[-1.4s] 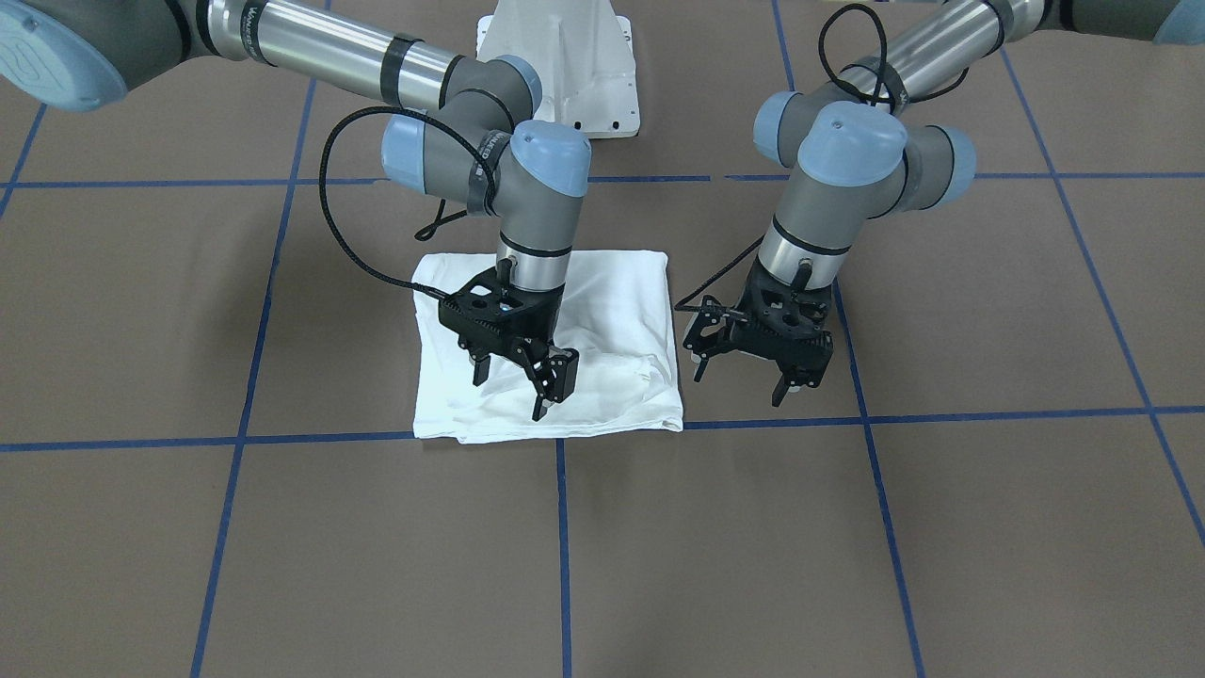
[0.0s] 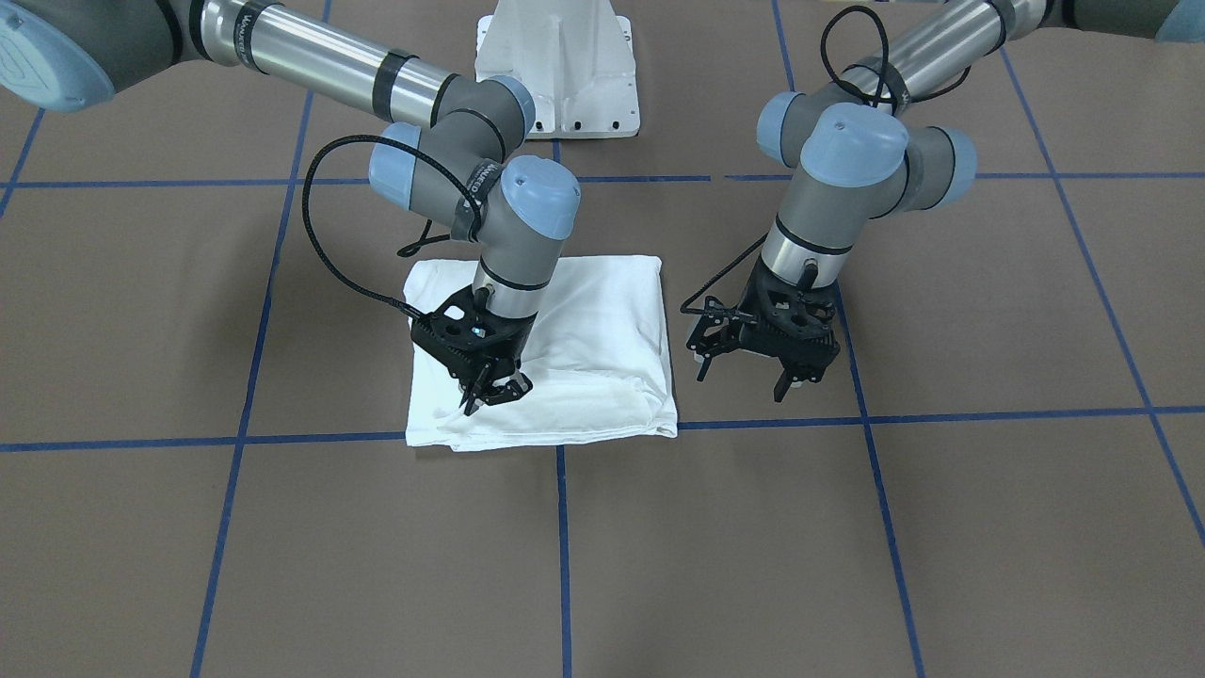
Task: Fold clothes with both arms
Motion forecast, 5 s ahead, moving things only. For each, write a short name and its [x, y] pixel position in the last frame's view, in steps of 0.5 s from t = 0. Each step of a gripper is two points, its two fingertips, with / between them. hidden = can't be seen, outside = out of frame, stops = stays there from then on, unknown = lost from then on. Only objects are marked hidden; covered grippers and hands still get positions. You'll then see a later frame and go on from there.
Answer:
robot's left gripper: [774, 397]/[704, 378] [781, 395]/[712, 375] [761, 389]/[692, 369] [680, 343]/[616, 328] [653, 331]/[590, 317] [658, 370]/[593, 361] [703, 448]/[634, 446] [747, 500]/[670, 494] [771, 495]/[694, 478] [784, 493]/[708, 476] [788, 493]/[713, 475]
robot's right gripper: [468, 412]/[467, 411] [456, 425]/[439, 413] [461, 444]/[397, 406] [408, 407]/[332, 383] [401, 401]/[325, 380] [399, 403]/[322, 381] [397, 403]/[321, 381] [414, 397]/[342, 373] [487, 417]/[428, 380] [510, 405]/[451, 372] [515, 360]/[452, 339]

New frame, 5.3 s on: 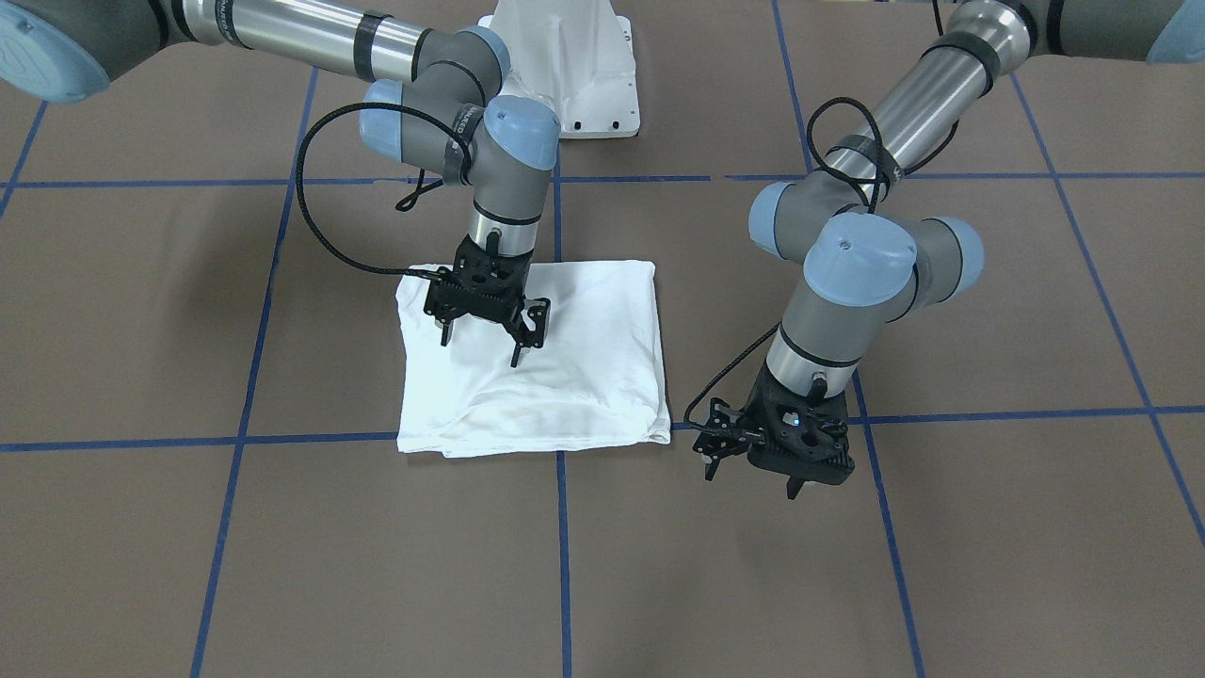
white folded cloth: [533, 358] [524, 369] [515, 380] stops
robot's left gripper: [788, 492]/[713, 475] [785, 491]/[710, 473] [780, 489]/[704, 470] [781, 472]/[706, 450] [911, 444]/[831, 410] [1193, 409]/[1097, 370] outside outside outside outside outside
robot's right gripper: [511, 365]/[448, 346] [485, 421]/[420, 399] [453, 473]/[382, 452] [437, 486]/[359, 471] [221, 475]/[126, 476] outside outside outside outside outside outside

